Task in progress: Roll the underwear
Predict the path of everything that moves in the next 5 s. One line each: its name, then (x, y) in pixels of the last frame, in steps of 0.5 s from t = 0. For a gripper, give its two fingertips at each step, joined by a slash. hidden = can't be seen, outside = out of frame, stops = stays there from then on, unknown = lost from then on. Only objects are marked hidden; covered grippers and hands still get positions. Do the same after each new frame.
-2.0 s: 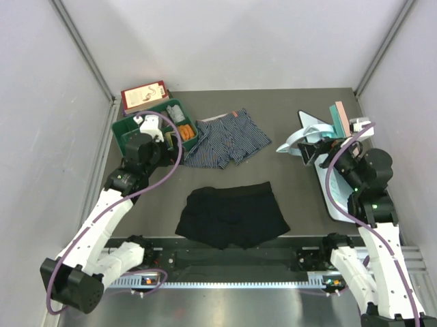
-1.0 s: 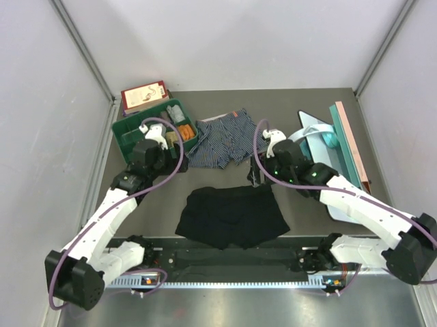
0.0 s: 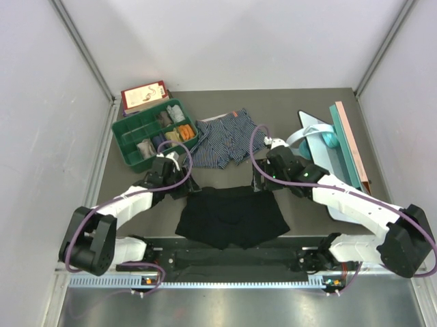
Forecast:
black underwear: (232, 215) (230, 213) (226, 209) (225, 206) (224, 200) (224, 197) (224, 197) (224, 197) (225, 197) (227, 195) (229, 193)
left gripper: (196, 196)/(201, 189) (195, 189)/(197, 186) (191, 183)/(193, 180) (187, 181)/(190, 178) (183, 183)/(185, 179) (180, 187)/(184, 181) (179, 193)/(186, 182) (179, 192)/(185, 181) (179, 191)/(185, 181) (182, 189)/(186, 182) (184, 187)/(187, 183)
right gripper: (256, 191)/(253, 182) (257, 190)/(256, 183) (258, 186)/(257, 181) (257, 181)/(256, 177) (253, 169)/(252, 165) (256, 172)/(254, 165) (267, 189)/(264, 175) (271, 191)/(269, 181) (276, 193)/(274, 187) (276, 185)/(274, 181) (271, 176)/(268, 171)

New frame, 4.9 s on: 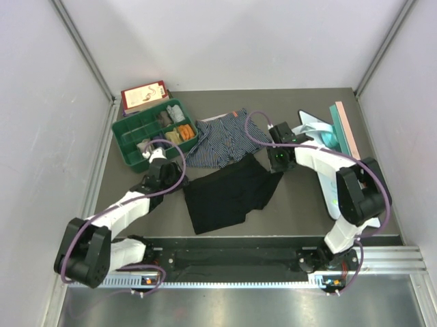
black underwear: (229, 193) (229, 193) (229, 193) (229, 193) (229, 193) (229, 193) (225, 198) (222, 201) (226, 200) (233, 196) (237, 193)
left gripper: (184, 187)/(187, 183) (184, 187)/(186, 184) (184, 188)/(186, 185) (183, 189)/(185, 186) (183, 189)/(185, 186) (182, 189)/(184, 186) (177, 190)/(179, 187) (173, 196)/(175, 193) (187, 186)/(189, 183) (211, 170)/(213, 168) (223, 163)/(226, 161)
right gripper: (274, 173)/(272, 169) (246, 195)/(241, 188) (218, 217)/(211, 207) (200, 230)/(192, 220) (194, 236)/(187, 227) (196, 234)/(190, 229) (193, 241)/(189, 236) (195, 243)/(186, 231) (224, 222)/(218, 214) (255, 201)/(251, 195) (266, 194)/(263, 189)

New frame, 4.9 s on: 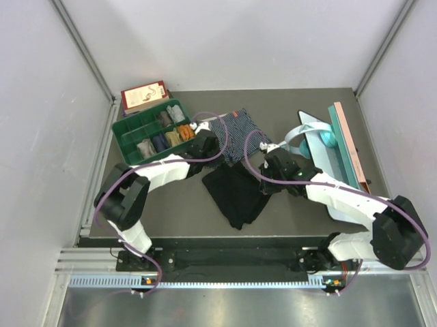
black underwear: (237, 193) (238, 191) (239, 191) (240, 191) (240, 191) (241, 192) (244, 194) (247, 195) (245, 194) stops
left gripper: (221, 164)/(224, 162) (228, 161)/(231, 159) (228, 162)/(235, 155) (225, 167)/(232, 158) (220, 175)/(226, 165) (218, 184)/(224, 173) (218, 192)/(224, 181) (218, 203)/(224, 192) (215, 209)/(221, 195) (215, 209)/(221, 193) (221, 203)/(227, 183)
right gripper: (265, 194)/(262, 189) (269, 192)/(267, 187) (268, 190)/(264, 178) (267, 192)/(265, 175) (268, 197)/(267, 176) (268, 194)/(268, 178) (269, 189)/(268, 180) (261, 181)/(259, 176) (243, 175)/(241, 171) (240, 179)/(239, 170) (255, 194)/(257, 174)

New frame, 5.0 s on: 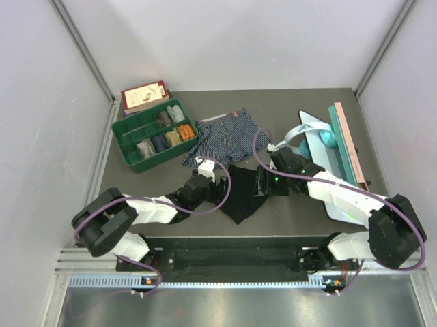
left gripper: (221, 202)/(227, 183) (223, 205)/(228, 188) (223, 217)/(228, 201) (223, 222)/(228, 208) (227, 221)/(230, 210) (230, 220)/(232, 211) (234, 219)/(235, 213) (234, 218)/(236, 213) (233, 218)/(234, 213) (230, 218)/(231, 213) (226, 218)/(226, 214)
right gripper: (256, 196)/(259, 174) (256, 192)/(260, 172) (253, 184)/(256, 167) (258, 184)/(260, 167) (264, 200)/(266, 179) (266, 207)/(269, 185) (266, 209)/(270, 188) (265, 211)/(270, 192) (263, 215)/(269, 197) (263, 217)/(268, 202) (263, 218)/(267, 206)

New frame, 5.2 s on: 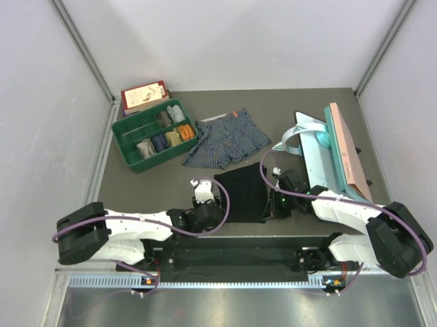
left gripper: (224, 219)/(225, 214) (223, 219)/(224, 214) (223, 219)/(224, 215) (223, 219)/(223, 215) (220, 220)/(221, 216) (223, 219)/(224, 215) (242, 217)/(243, 213) (253, 218)/(254, 214) (257, 218)/(258, 214) stops
right gripper: (263, 219)/(267, 208) (263, 219)/(267, 208) (262, 219)/(267, 208) (258, 215)/(264, 202) (253, 210)/(259, 195) (253, 213)/(257, 198) (258, 209)/(261, 195) (266, 218)/(267, 204) (266, 221)/(268, 209) (267, 223)/(269, 212) (267, 225)/(269, 216)

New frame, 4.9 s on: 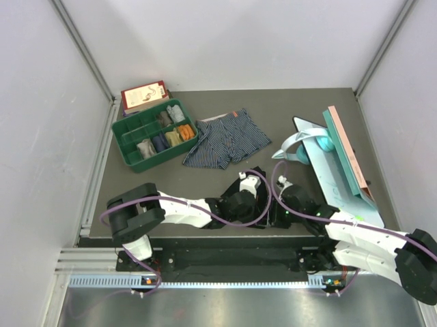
left gripper: (258, 218)/(259, 213) (256, 219)/(260, 211) (251, 214)/(258, 203) (242, 210)/(248, 200) (232, 206)/(236, 197) (230, 198)/(232, 193) (245, 183)/(247, 180) (255, 178)/(257, 175) (259, 177)/(261, 174) stops
right gripper: (267, 225)/(269, 215) (266, 225)/(269, 219) (264, 224)/(267, 220) (264, 224)/(267, 220) (264, 224)/(267, 220) (264, 224)/(267, 220) (264, 224)/(267, 220) (264, 225)/(268, 219) (266, 225)/(270, 216) (263, 220)/(268, 210) (259, 217)/(266, 206)

